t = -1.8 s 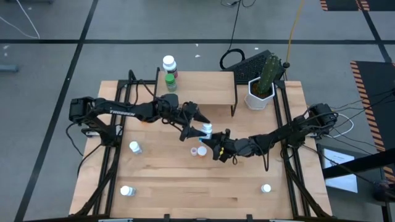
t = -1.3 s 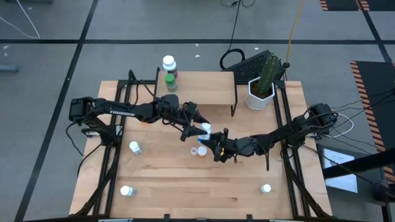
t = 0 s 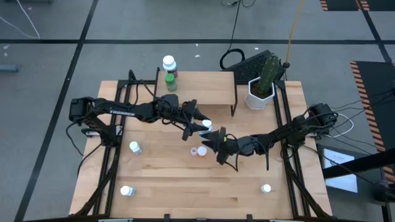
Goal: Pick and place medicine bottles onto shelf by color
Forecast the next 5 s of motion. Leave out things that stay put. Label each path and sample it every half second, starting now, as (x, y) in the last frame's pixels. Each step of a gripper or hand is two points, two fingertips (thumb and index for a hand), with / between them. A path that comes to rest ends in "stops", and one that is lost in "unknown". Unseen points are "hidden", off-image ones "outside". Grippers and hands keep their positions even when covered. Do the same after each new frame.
white bottle with blue label: (206, 128) (195, 117) (185, 106) (175, 95) (173, 95) (172, 94) stops
robot's left gripper: (210, 121)/(209, 129) (202, 110)/(203, 118) (183, 94)/(185, 101) (176, 87)/(179, 95) (172, 87)/(174, 95) (170, 85)/(174, 94) (168, 83)/(172, 93) (163, 81)/(168, 91) (159, 81)/(164, 91) (159, 81)/(164, 91) (169, 98)/(171, 109)
robot's right gripper: (201, 142)/(202, 135) (204, 148)/(205, 135) (219, 134)/(222, 122) (221, 133)/(224, 122) (221, 133)/(224, 122) (221, 133)/(224, 121) (218, 128)/(221, 117) (195, 112)/(197, 103) (173, 88)/(174, 86) (177, 92)/(177, 91) (204, 114)/(204, 114)

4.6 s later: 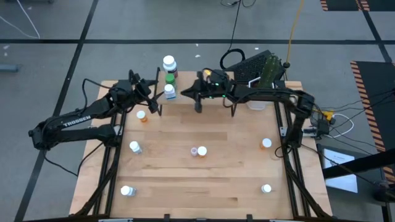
white bottle with blue label: (136, 148) (136, 148) (136, 148) hidden hidden hidden hidden hidden hidden (166, 138) (187, 138)
robot's left gripper: (159, 82)/(164, 92) (174, 104)/(175, 114) (181, 140)/(180, 149) (147, 135)/(148, 144) (136, 134)/(134, 148) (134, 135)/(129, 149) (136, 139)/(132, 151) (138, 142)/(136, 151) (148, 138)/(149, 146) (164, 131)/(166, 138) (184, 132)/(185, 139)
robot's right gripper: (182, 93)/(182, 93) (208, 122)/(208, 121) (220, 141)/(219, 139) (220, 144)/(218, 137) (219, 143)/(217, 136) (217, 146)/(215, 139) (217, 146)/(215, 138) (217, 146)/(215, 138) (217, 146)/(215, 138) (215, 144)/(214, 136) (204, 142)/(202, 129)

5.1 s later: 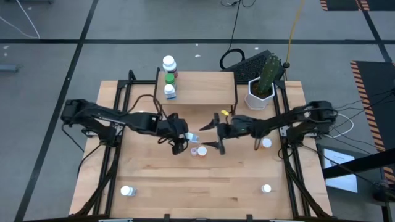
white bottle with blue label: (191, 138) (197, 133) (199, 134) (208, 137) (209, 137) (207, 135) (203, 132) (201, 131) (201, 132) (201, 132) (199, 128)
robot's left gripper: (187, 132)/(188, 139) (195, 127)/(197, 134) (195, 127)/(196, 136) (204, 127)/(205, 141) (207, 131)/(206, 144) (209, 132)/(209, 141) (206, 129)/(206, 136) (201, 128)/(201, 135) (201, 130)/(201, 137) (201, 131)/(201, 138) (199, 124)/(201, 136)
robot's right gripper: (200, 142)/(199, 130) (194, 136)/(196, 124) (196, 141)/(195, 136) (205, 143)/(203, 136) (204, 140)/(203, 133) (204, 141)/(202, 134) (203, 141)/(203, 129) (207, 136)/(207, 122) (197, 138)/(198, 125) (198, 136)/(198, 128) (199, 134)/(199, 126)

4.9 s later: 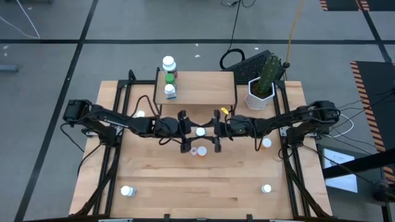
white bottle with blue label: (201, 133) (195, 109) (190, 85) (186, 71) stops
human hand: outside outside outside (199, 208)/(204, 202) (202, 212)/(207, 206) (205, 215)/(210, 209) outside outside outside outside outside
robot's left gripper: (200, 126)/(201, 136) (186, 124)/(190, 138) (174, 121)/(180, 131) (163, 118)/(168, 125) (162, 118)/(167, 125) (162, 118)/(167, 126) (155, 155)/(155, 164) (146, 173)/(145, 183) (128, 184)/(128, 193) (126, 184)/(127, 199) (129, 179)/(130, 192)
robot's right gripper: (198, 135)/(198, 127) (197, 105)/(199, 98) (189, 73)/(191, 66) (181, 70)/(183, 64) (182, 71)/(184, 64) (184, 70)/(187, 61) (198, 105)/(198, 94) (206, 142)/(205, 131) stops

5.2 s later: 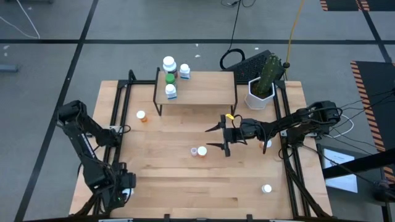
white bottle with blue label: (128, 191) hidden hidden hidden (180, 163) (188, 159) (189, 159) (188, 159) (191, 156) (195, 149) (194, 149)
robot's left gripper: (127, 180)/(127, 193) (125, 179)/(118, 190) (140, 176)/(137, 186) (158, 167)/(156, 176) (187, 160)/(184, 170) (194, 155)/(190, 164) (193, 156)/(189, 165) (192, 157)/(188, 166) (198, 153)/(194, 162) (200, 144)/(197, 152) (199, 145)/(195, 153)
robot's right gripper: (206, 143)/(205, 131) (206, 143)/(205, 131) (206, 143)/(205, 132) (204, 152)/(200, 141) (199, 164)/(194, 155) (196, 163)/(191, 153) (197, 164)/(191, 155) (198, 154)/(194, 143) (214, 150)/(211, 139) (202, 153)/(198, 139) (197, 154)/(192, 143)

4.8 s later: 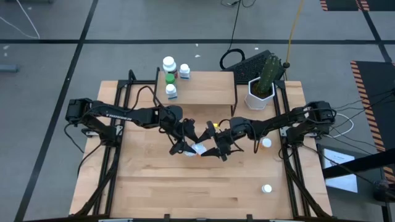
white bottle with blue label: (194, 149) (193, 150) (194, 131) (194, 112) (195, 93) (190, 77) (188, 82) (189, 82) (190, 83) (190, 83) (185, 83)
robot's left gripper: (200, 143)/(196, 152) (198, 145)/(194, 153) (198, 143)/(196, 151) (197, 136)/(195, 149) (172, 118)/(179, 132) (170, 118)/(176, 132) (169, 118)/(175, 132) (167, 118)/(173, 132) (157, 114)/(167, 127) (147, 116)/(157, 129) (145, 116)/(157, 128)
robot's right gripper: (200, 155)/(195, 143) (197, 153)/(192, 144) (197, 150)/(194, 143) (199, 143)/(196, 136) (196, 95)/(197, 87) (190, 79)/(190, 71) (189, 83)/(189, 75) (188, 85)/(188, 74) (200, 89)/(201, 78) (195, 86)/(196, 81) (189, 80)/(190, 77)

